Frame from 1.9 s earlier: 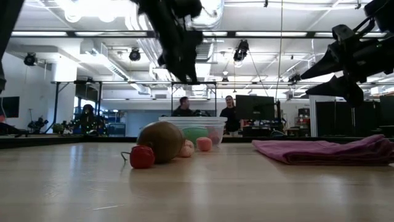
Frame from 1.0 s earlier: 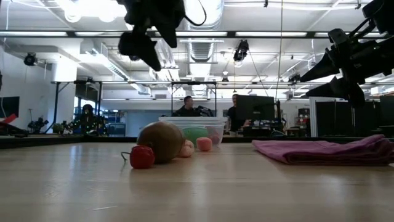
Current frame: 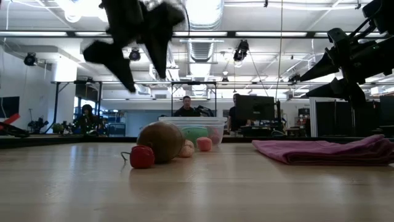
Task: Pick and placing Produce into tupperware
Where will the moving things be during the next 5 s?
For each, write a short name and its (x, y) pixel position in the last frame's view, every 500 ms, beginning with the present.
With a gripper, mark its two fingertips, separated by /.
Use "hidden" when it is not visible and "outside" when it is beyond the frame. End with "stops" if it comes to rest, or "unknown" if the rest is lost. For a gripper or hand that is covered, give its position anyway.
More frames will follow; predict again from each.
pale pink toy fruit: hidden hidden hidden hidden hidden hidden (198, 86) (196, 101) hidden hidden hidden
robot's left gripper: (135, 93)/(162, 81) (146, 133)/(171, 130) (145, 147)/(165, 147) (155, 149)/(169, 149) (154, 152)/(167, 152) (160, 151)/(167, 150) (184, 117)/(190, 115) (197, 97)/(202, 95) (194, 107)/(205, 105) (202, 75)/(212, 66) (177, 88)/(193, 73)

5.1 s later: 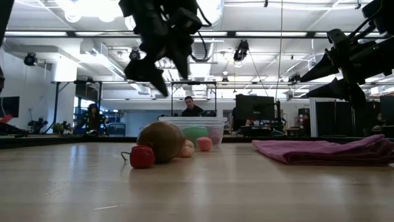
robot's left gripper: (168, 95)/(185, 80) (136, 116)/(162, 106) (177, 109)/(201, 93) (203, 128)/(218, 117) (205, 136)/(217, 128) (201, 132)/(211, 125) (203, 119)/(202, 123) (206, 136)/(206, 141) (207, 138)/(208, 142) (206, 148)/(207, 151) (206, 145)/(207, 147)

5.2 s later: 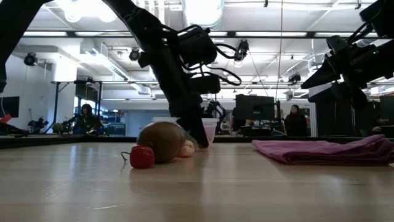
small pink toy fruit: (203, 143) (209, 117) (186, 89) hidden hidden hidden hidden hidden hidden hidden hidden
robot's left gripper: (207, 145)/(207, 147) (213, 121)/(214, 122) (190, 89)/(192, 90) (173, 108)/(179, 108) (163, 108)/(182, 99) (159, 117)/(175, 111) (176, 127)/(178, 127) (174, 138)/(177, 139) (175, 143)/(179, 145) (176, 149)/(179, 151) (182, 127)/(186, 127)

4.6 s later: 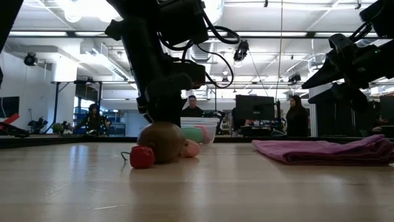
brown kiwi: (161, 142) (161, 142) (161, 142) (161, 142) (161, 142) (161, 142) (161, 142) (161, 142) (160, 142) (156, 142) (152, 141)
robot's left gripper: (176, 149)/(179, 151) (186, 108)/(191, 107) (178, 99)/(184, 98) (176, 106)/(188, 102) (157, 56)/(163, 31) (125, 101)/(133, 75) (163, 100)/(187, 79) (194, 133)/(204, 125) (193, 129)/(196, 124) (190, 138)/(195, 134) (189, 155)/(195, 155)

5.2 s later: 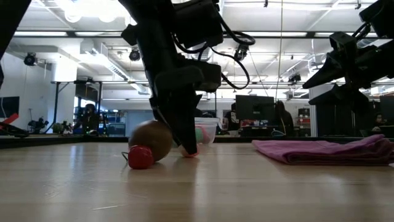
lumpy peach-coloured toy fruit: (189, 149) (193, 138) (195, 80) hidden hidden hidden hidden hidden hidden hidden (172, 131)
brown kiwi: (151, 141) (158, 142) (155, 142) (158, 142) (155, 142) (158, 142) (156, 142) (157, 142) (156, 142) (166, 132) (190, 105)
robot's left gripper: (189, 155)/(193, 156) (195, 146)/(197, 145) (198, 81)/(202, 80) (174, 108)/(185, 106) (144, 82)/(131, 70) (145, 93)/(121, 90) (176, 100)/(142, 110) (179, 116)/(140, 125) (172, 131)/(132, 142) (169, 139)/(139, 148) (191, 115)/(176, 126)

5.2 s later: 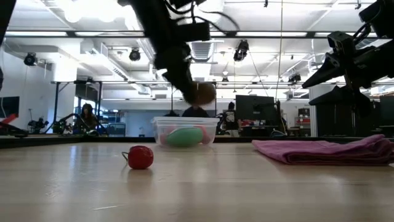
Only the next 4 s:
brown kiwi: (199, 94) (175, 102) (174, 125) stops
red cherry with stem: (140, 157) (140, 157) (140, 157) (140, 157) (140, 157) (140, 157) (141, 155) (144, 151) (146, 146)
robot's left gripper: (195, 94)/(193, 100) (168, 103)/(176, 102) (165, 109)/(176, 108) (149, 85)/(114, 83) (169, 113)/(131, 114) (169, 139)/(139, 143) (158, 161)/(131, 168) (151, 164)/(136, 168) (148, 164)/(138, 166)

